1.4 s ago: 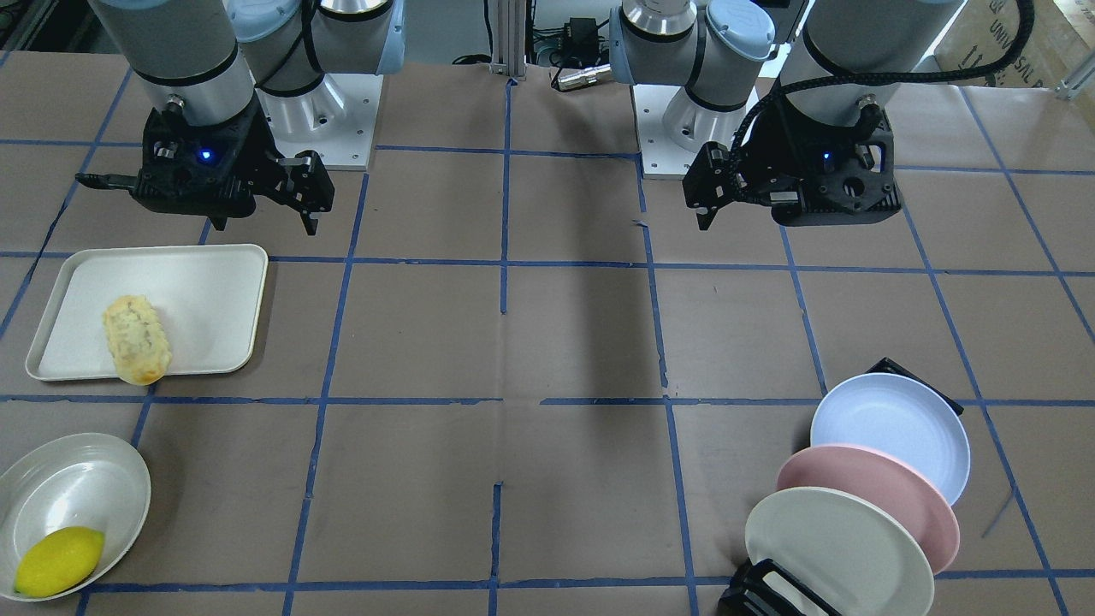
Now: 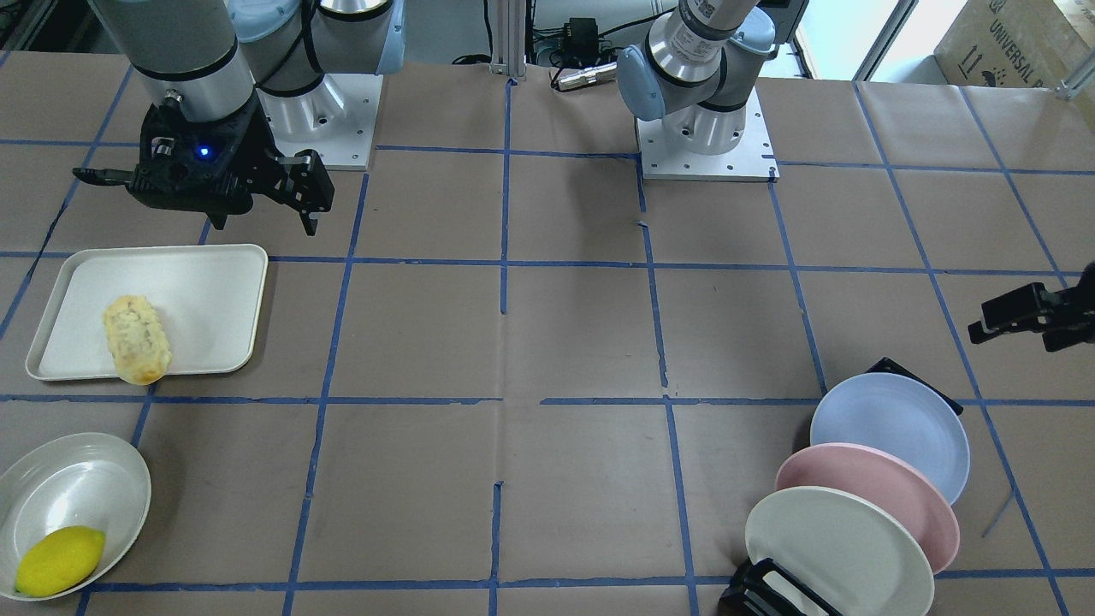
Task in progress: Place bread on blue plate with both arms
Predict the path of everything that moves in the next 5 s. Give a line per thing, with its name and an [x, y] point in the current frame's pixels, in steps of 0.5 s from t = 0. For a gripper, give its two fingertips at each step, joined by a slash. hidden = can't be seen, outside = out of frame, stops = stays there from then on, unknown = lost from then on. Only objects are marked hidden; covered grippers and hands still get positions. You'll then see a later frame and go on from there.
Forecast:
yellow bread: [137, 339] [137, 339] [137, 339] [137, 339] [137, 339] [137, 339] [137, 339] [139, 332] [143, 317] [177, 296] [223, 272]
blue plate: [890, 441] [890, 441] [890, 441] [892, 441] [899, 433] [869, 400] [785, 342] [689, 319] [576, 340] [532, 360] [515, 380]
robot's left gripper: [1042, 345]/[975, 338] [1018, 415]/[965, 408] [978, 434]/[934, 428] [958, 435]/[938, 432] [972, 447]/[968, 446] [981, 425]/[977, 424] [909, 364]/[905, 363] [747, 329]/[743, 327] [629, 366]/[626, 365] [566, 400]/[562, 398] [559, 421]/[549, 417]
robot's right gripper: [311, 232]/[228, 226] [311, 233]/[228, 227] [310, 237]/[228, 232] [250, 272]/[172, 277] [202, 296]/[130, 315] [173, 324]/[105, 352] [165, 342]/[101, 372] [164, 348]/[118, 370] [157, 337]/[134, 347] [179, 305]/[162, 311] [228, 281]/[209, 285]

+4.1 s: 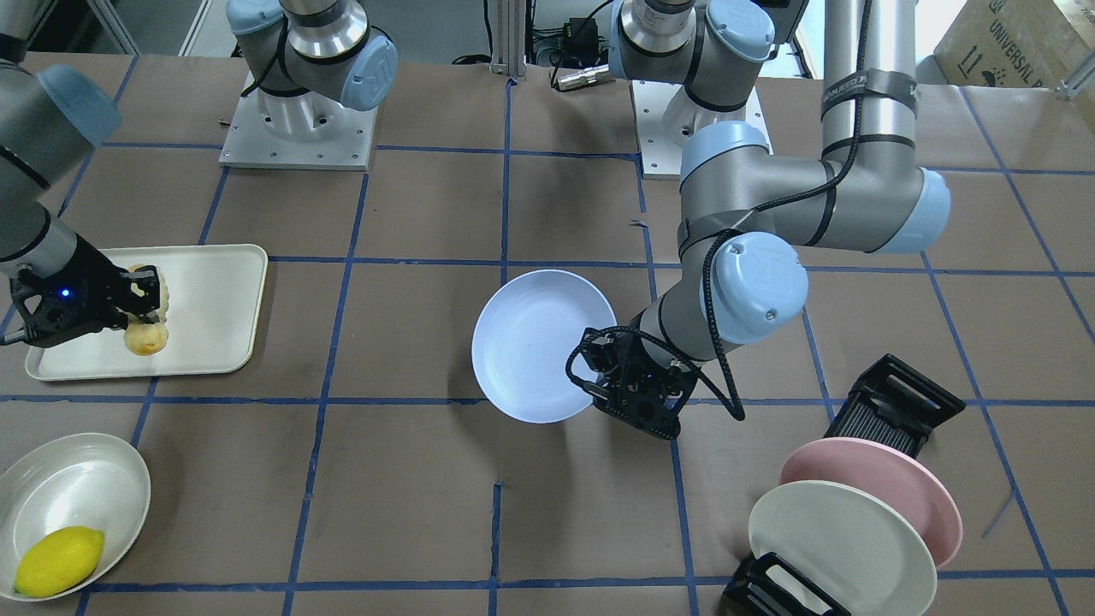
yellow bread: [144, 313] [190, 289] [237, 265] [313, 287] [401, 327] [451, 358] [485, 384] [505, 399] stops
blue plate: [544, 346] [527, 366] [510, 386] stops
robot's left gripper: [606, 379]/[603, 377] [559, 410]/[555, 408] [572, 423]/[555, 415] [714, 373]/[644, 354] [784, 271]/[704, 260] [796, 237]/[714, 228] [794, 235]/[713, 228] [794, 234]/[713, 228] [800, 225]/[716, 219] [810, 199]/[726, 199] [824, 168]/[738, 170]
robot's right gripper: [157, 327]/[139, 334] [190, 297]/[173, 303] [243, 274]/[225, 279] [305, 270]/[285, 273] [396, 330]/[377, 332] [517, 415]/[498, 415] [527, 414]/[507, 414] [519, 395]/[495, 394] [532, 410]/[466, 411] [460, 391]/[391, 402] [353, 298]/[278, 304]

